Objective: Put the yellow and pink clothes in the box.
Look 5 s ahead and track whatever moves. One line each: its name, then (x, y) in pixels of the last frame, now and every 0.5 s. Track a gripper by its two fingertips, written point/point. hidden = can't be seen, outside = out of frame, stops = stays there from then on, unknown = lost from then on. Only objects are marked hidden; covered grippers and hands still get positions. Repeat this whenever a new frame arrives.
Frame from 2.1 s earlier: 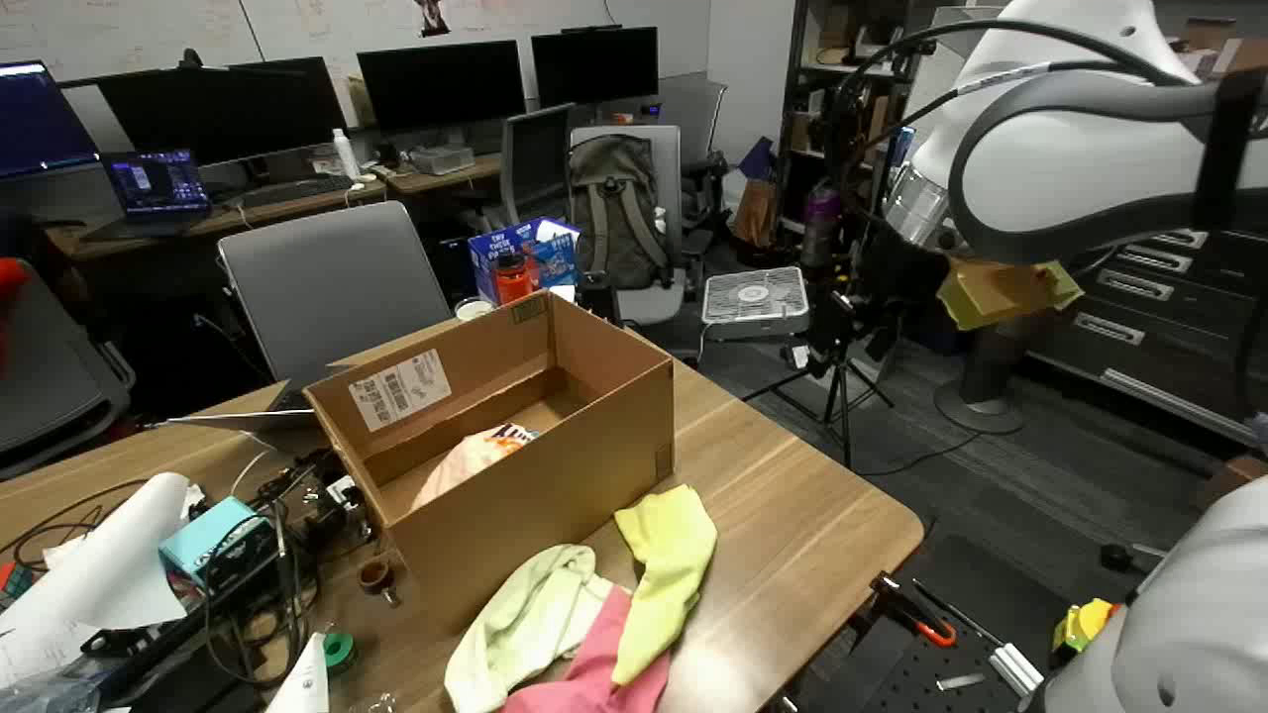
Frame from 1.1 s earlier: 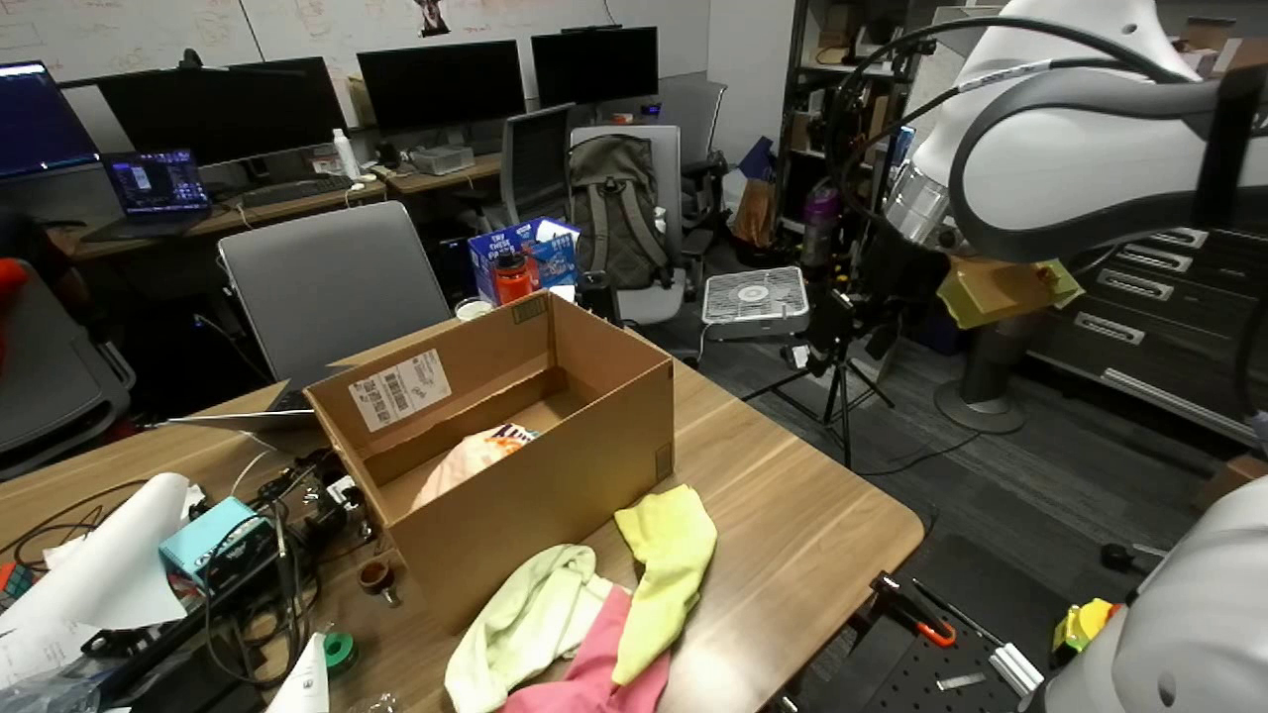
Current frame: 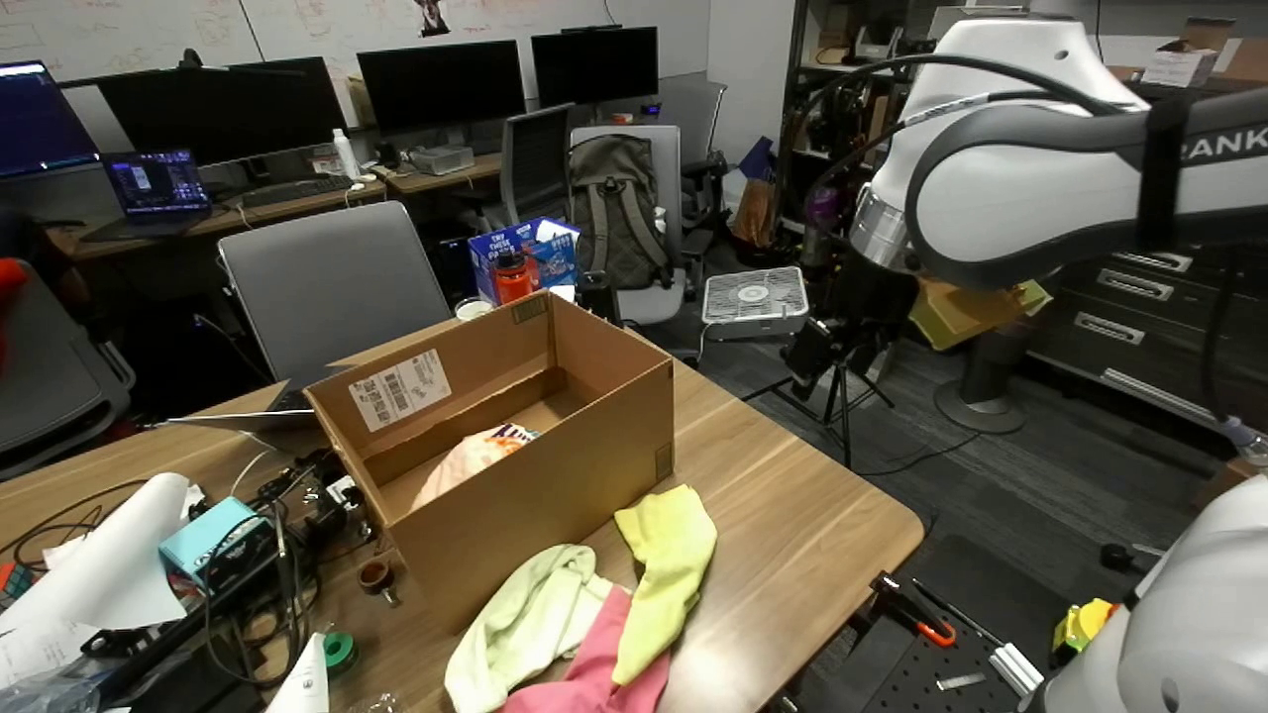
gripper: (855, 370)/(803, 394) (818, 403)/(772, 436) (784, 420)/(741, 453) (765, 440)/(724, 472) (750, 470)/(712, 506) (722, 490)/(686, 526) (706, 503)/(668, 532) (710, 501)/(671, 527) (714, 524)/(676, 553) (723, 553)/(692, 591) (712, 558)/(683, 599)

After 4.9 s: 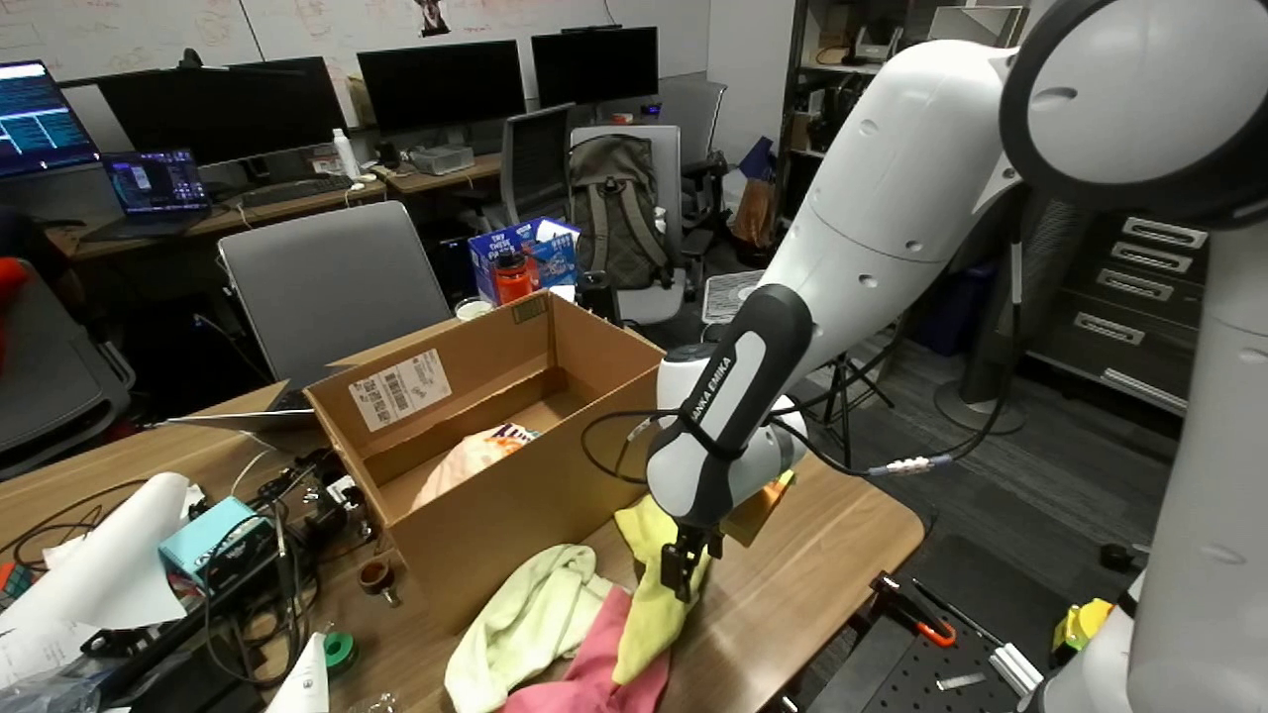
yellow cloth: (666, 570) (666, 570) (665, 572) (664, 574) (662, 572) (656, 570) (645, 566) (633, 536) (614, 483) (590, 435) (556, 382)
gripper: (714, 557)/(686, 598) (699, 563)/(670, 604) (695, 564)/(666, 603) (688, 563)/(664, 592) (676, 572)/(671, 579) (660, 551)/(658, 554) (644, 527)/(642, 529) (634, 493)/(632, 496) (617, 437)/(614, 440) (595, 381)/(591, 384) (556, 318)/(553, 321)

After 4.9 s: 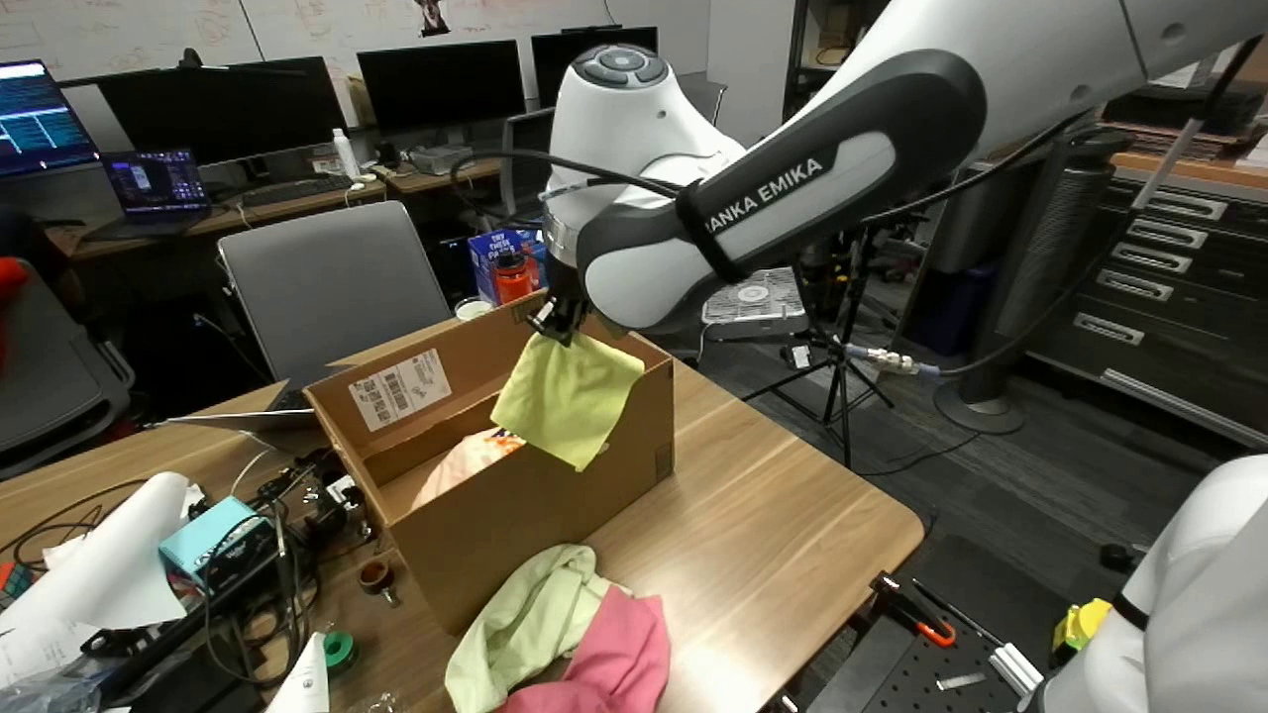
yellow cloth: (567, 396) (527, 344) (523, 360) (538, 411) (543, 428) stops
gripper: (569, 338)/(565, 340) (529, 279)/(525, 281) (521, 271)/(513, 276) (538, 275)/(500, 301) (550, 277)/(499, 315) (600, 310)/(553, 351) (642, 346)/(597, 392) (674, 389)/(629, 439) (683, 431)/(641, 483) (683, 458)/(641, 509) (684, 484)/(642, 535)

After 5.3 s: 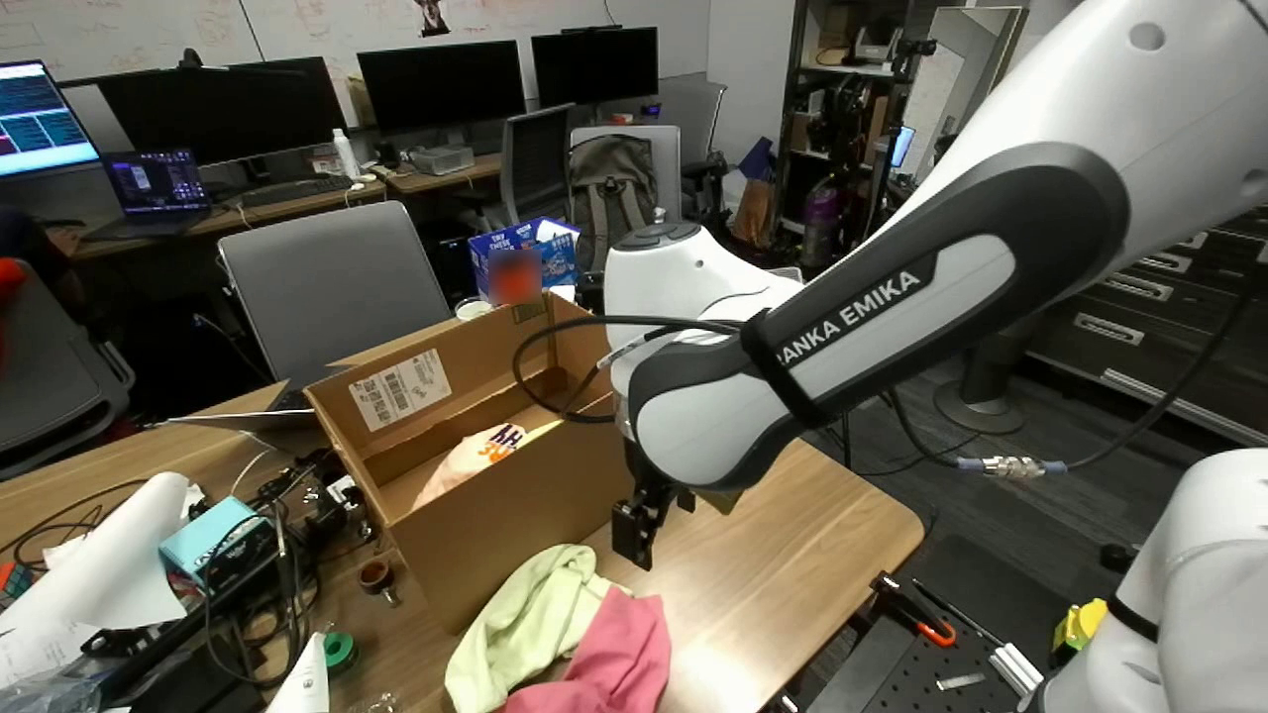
gripper: (685, 508)/(646, 562) (680, 554)/(648, 617) (677, 585)/(652, 651) (664, 598)/(638, 664) (650, 608)/(623, 672) (633, 607)/(607, 668) (632, 619)/(608, 680) (636, 627)/(612, 689) (640, 637)/(617, 700) (629, 642)/(605, 704) (623, 633)/(598, 693)

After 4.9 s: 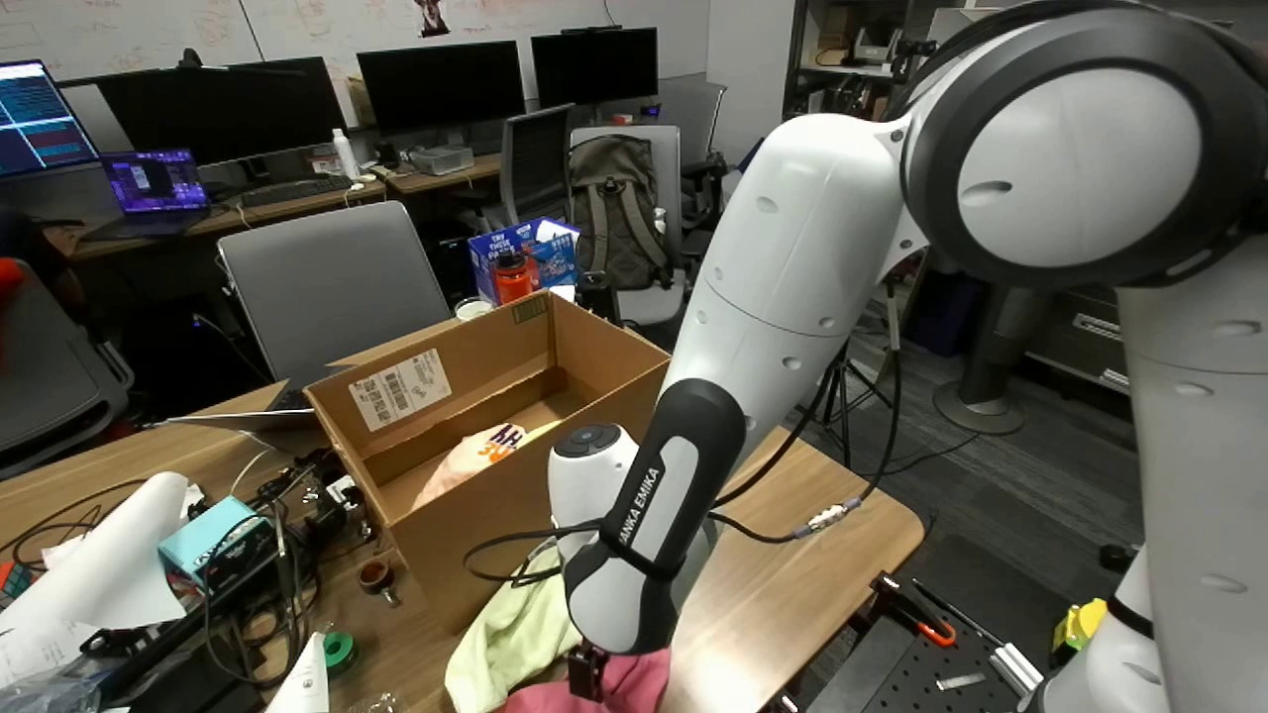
pink cloth: (602, 667) (602, 667) (602, 667) (602, 668) (600, 669) (594, 667) (577, 659) (554, 647) (539, 630) (560, 612) (575, 584)
gripper: (622, 635)/(597, 696) (627, 631)/(600, 689) (627, 625)/(598, 679) (634, 617)/(606, 670) (630, 621)/(610, 659) (617, 631)/(612, 640) (601, 606)/(596, 615) (578, 562)/(572, 571) (569, 516)/(563, 525) (587, 496)/(580, 506) (578, 461)/(571, 471)

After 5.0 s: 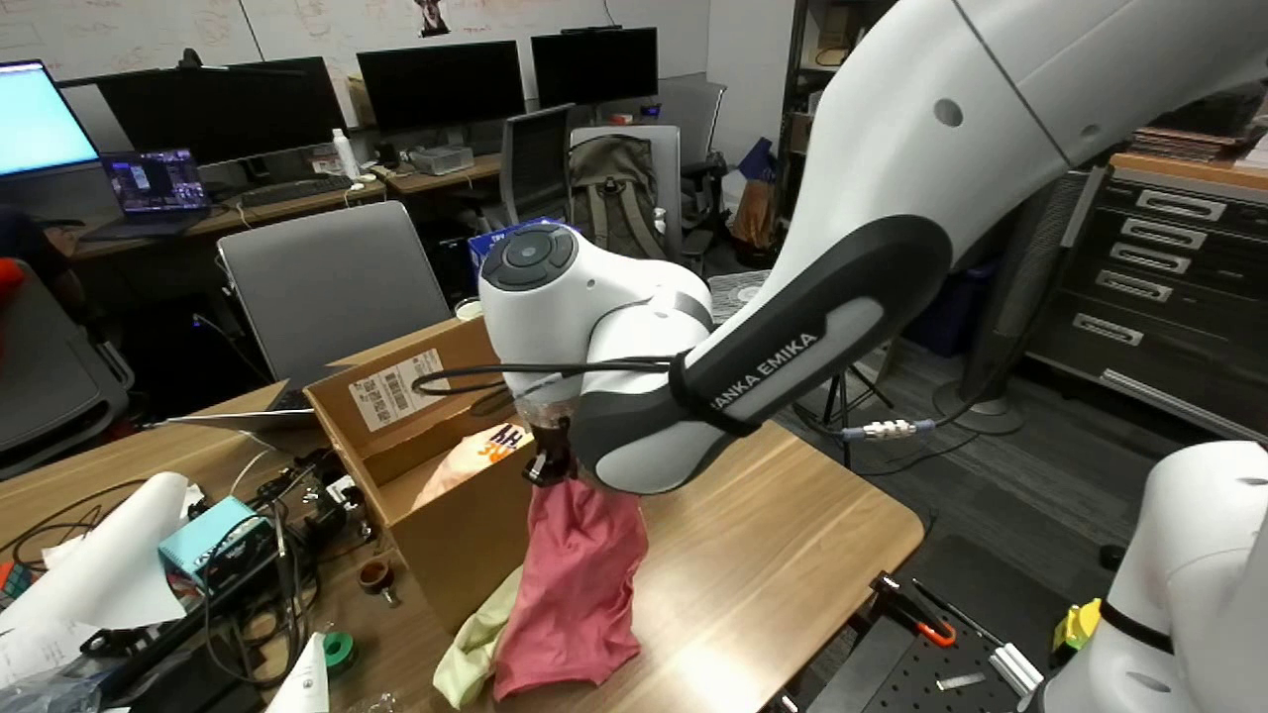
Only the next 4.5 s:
pink cloth: (575, 584) (557, 528) (539, 472) (522, 418) (512, 391) (499, 367) (481, 347) (464, 330) (469, 345) (475, 360)
gripper: (578, 461)/(571, 471) (561, 416)/(553, 425) (532, 349)/(523, 357) (512, 292)/(502, 300) (504, 256)/(492, 264) (478, 218)/(466, 224) (458, 188)/(445, 194) (458, 189)/(444, 195) (461, 208)/(448, 214) (467, 231)/(452, 238)

